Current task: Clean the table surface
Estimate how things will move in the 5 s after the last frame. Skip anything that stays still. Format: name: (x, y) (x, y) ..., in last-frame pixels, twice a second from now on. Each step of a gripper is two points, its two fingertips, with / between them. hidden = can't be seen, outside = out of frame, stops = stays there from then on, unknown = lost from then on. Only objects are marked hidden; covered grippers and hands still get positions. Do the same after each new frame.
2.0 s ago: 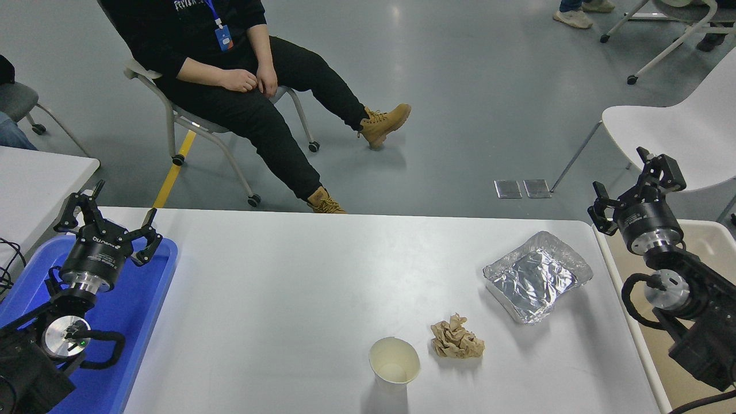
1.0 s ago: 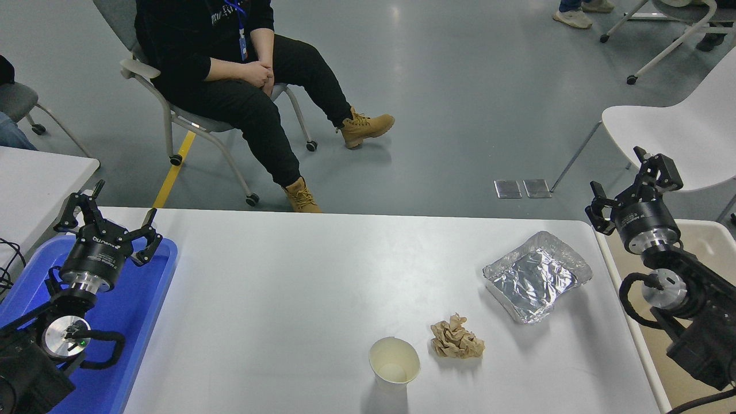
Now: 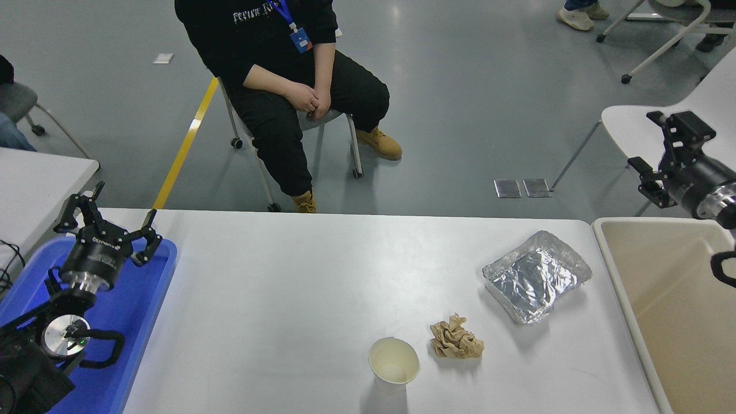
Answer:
robot's right gripper: (649, 110)/(632, 153) (576, 128)/(597, 155) (464, 224)/(496, 209) (391, 288)/(417, 254) (382, 328)/(407, 293) (394, 338)/(420, 306) (399, 345)/(425, 314) (394, 353)/(421, 322) (399, 364)/(422, 339) (407, 351)/(410, 347) (408, 351)/(408, 351)

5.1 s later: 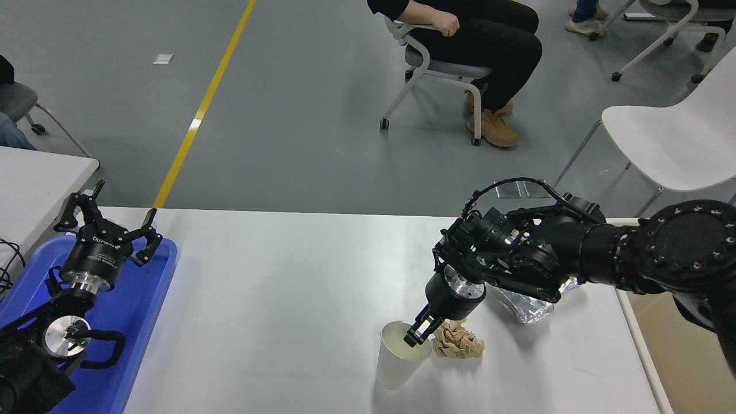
white paper cup: (401, 353) (347, 301) (316, 225) (370, 136) (522, 95) (672, 125) (730, 204) hidden hidden (706, 310) (693, 321)
robot's right gripper: (408, 349)/(408, 349) (356, 298)/(356, 298) (319, 234)/(319, 234) (367, 150)/(367, 150) (513, 91)/(513, 91) (671, 128)/(671, 128) outside outside outside (711, 321)/(711, 321) (697, 325)/(708, 333)

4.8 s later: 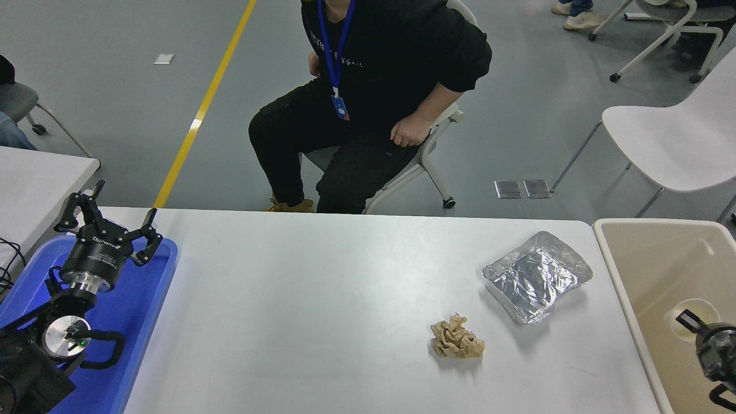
robot's right gripper: (702, 329)/(702, 329) (695, 316)/(719, 334) (686, 291)/(730, 324) (708, 196)/outside outside outside/(726, 108) (701, 34)/(669, 87) (668, 45)/(634, 93) (647, 91)/(613, 132) (636, 143)/(603, 178) (635, 150)/(602, 185)

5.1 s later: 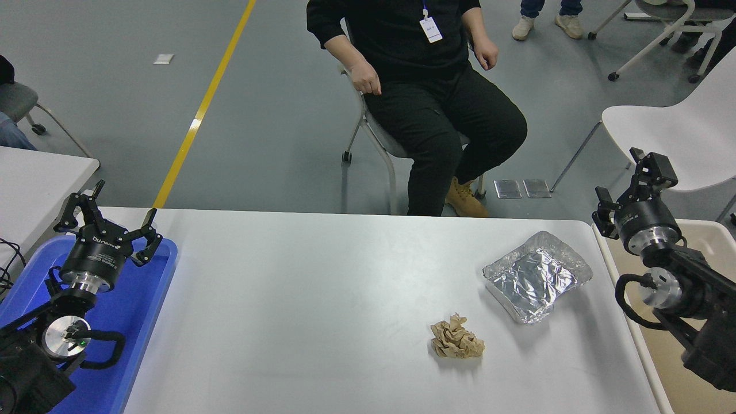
robot's right gripper: (638, 146)/(605, 181) (651, 125)/(635, 166) (605, 145)/(630, 168) (565, 204)/(603, 203) (550, 231)/(586, 219) (544, 252)/(574, 235) (551, 259)/(580, 240) (553, 261)/(587, 241) (562, 278)/(599, 266) (535, 275)/(571, 279) (534, 283)/(570, 290)

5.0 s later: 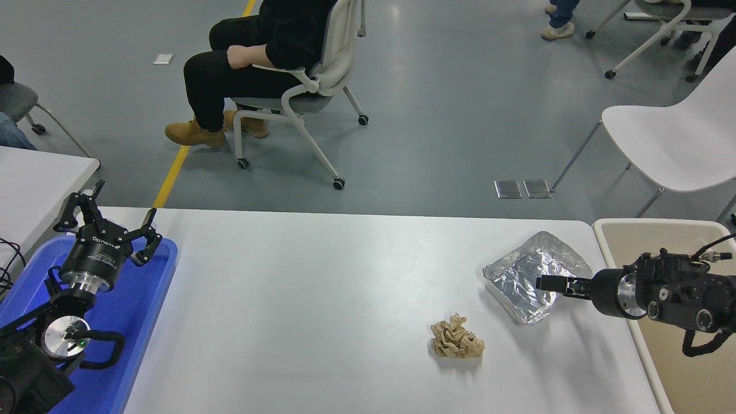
aluminum foil tray: (536, 276) (536, 276) (536, 276) (536, 276) (536, 276) (535, 284) (537, 268) (550, 206) (573, 145) (632, 125) (718, 170)
robot's right gripper: (534, 283)/(570, 290) (538, 293)/(575, 300) (528, 289)/(564, 296) (535, 296)/(567, 301) (541, 304)/(554, 306) (548, 308)/(548, 308) (550, 295)/(550, 295) (561, 234)/(561, 234) (578, 168)/(578, 168) (639, 146)/(639, 146) outside

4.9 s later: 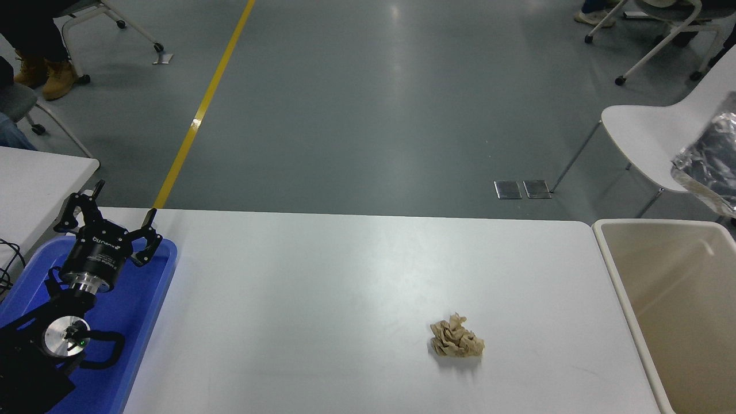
aluminum foil tray: (715, 159) (728, 216) (726, 269) (709, 301) (698, 309) hidden hidden hidden hidden hidden hidden
robot's right gripper: (733, 178)/(733, 178) outside outside (730, 334)/(730, 334) (714, 337)/(719, 340) (702, 315)/outside outside outside outside (698, 32)/(650, 82) (637, 91)/(597, 133)

